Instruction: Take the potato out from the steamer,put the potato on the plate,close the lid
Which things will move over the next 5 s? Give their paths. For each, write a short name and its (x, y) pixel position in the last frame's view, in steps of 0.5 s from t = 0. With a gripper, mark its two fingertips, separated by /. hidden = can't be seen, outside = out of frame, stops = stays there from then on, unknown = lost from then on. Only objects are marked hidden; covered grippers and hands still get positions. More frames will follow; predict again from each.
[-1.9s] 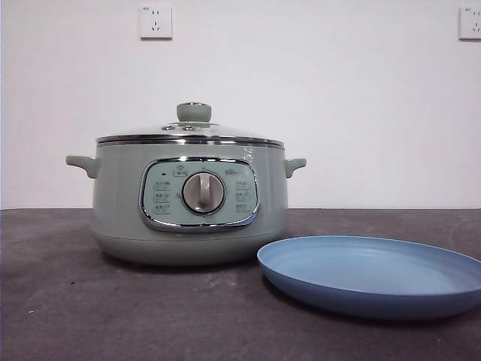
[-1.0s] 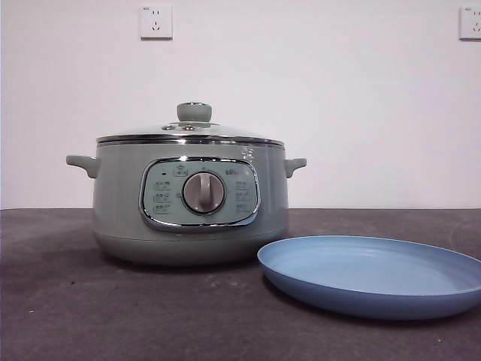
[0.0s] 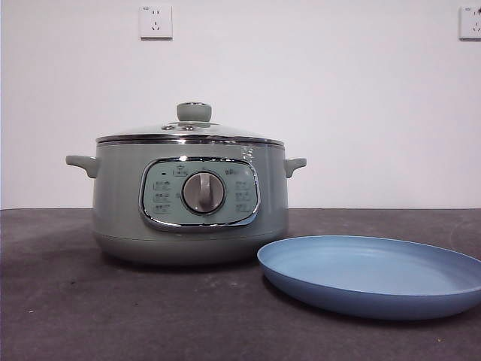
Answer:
glass lid with knob: (190, 132) (190, 132) (190, 132) (190, 132) (190, 132) (191, 130) (176, 102) (90, 5) hidden hidden hidden
left gripper: outside outside outside (159, 96)/(203, 74) (178, 120)/(219, 109) (181, 116)/(211, 113) (177, 99)/(207, 96) outside outside outside outside
right gripper: outside outside outside outside outside outside (417, 0)/(451, 15) (273, 10)/(326, 67) (182, 78)/(241, 108) (179, 143)/(241, 157) (175, 183)/(239, 187)

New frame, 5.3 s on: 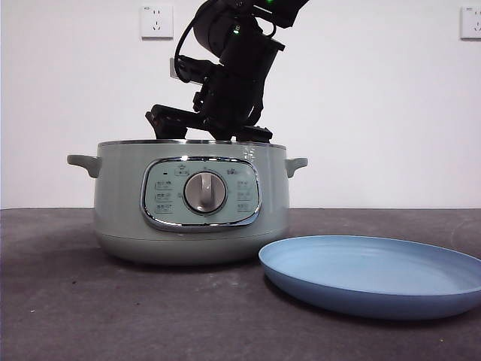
glass lid with knob: hidden hidden hidden hidden hidden (96, 1) (124, 16) (160, 55) (180, 102) (189, 115) (192, 130)
orange-brown potato: hidden hidden hidden (268, 45) (322, 86) (351, 194) (366, 245) (379, 253) stops
left gripper: outside outside outside outside outside outside outside (143, 28)/(184, 22) (170, 81)/(201, 78) (179, 96)/(208, 93) (182, 116)/(212, 113)
right gripper: (173, 188)/(236, 190) (194, 184)/(227, 186) (205, 123)/(243, 130) (245, 32)/(295, 40) (296, 74)/(350, 74) (323, 185)/(375, 179) (337, 238)/(389, 231) (348, 236)/(405, 234) (346, 161)/(422, 175) (373, 27)/(442, 55) (402, 3)/(447, 21)

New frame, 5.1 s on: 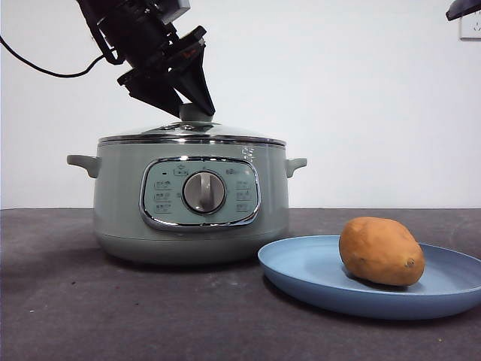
left gripper: (183, 118)/(212, 115) (173, 93)/(213, 79) outside outside outside outside outside outside outside outside outside
right gripper: (406, 0)/(447, 17) (410, 0)/(447, 26) (405, 5)/(437, 34) (405, 14)/(425, 34) (413, 22)/(419, 28) stops

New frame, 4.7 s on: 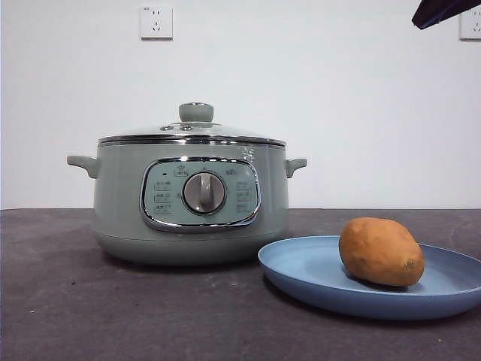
right gripper: (413, 22)/(419, 28) (413, 22)/(419, 28) (422, 29)/(430, 35) outside outside outside outside outside outside outside outside

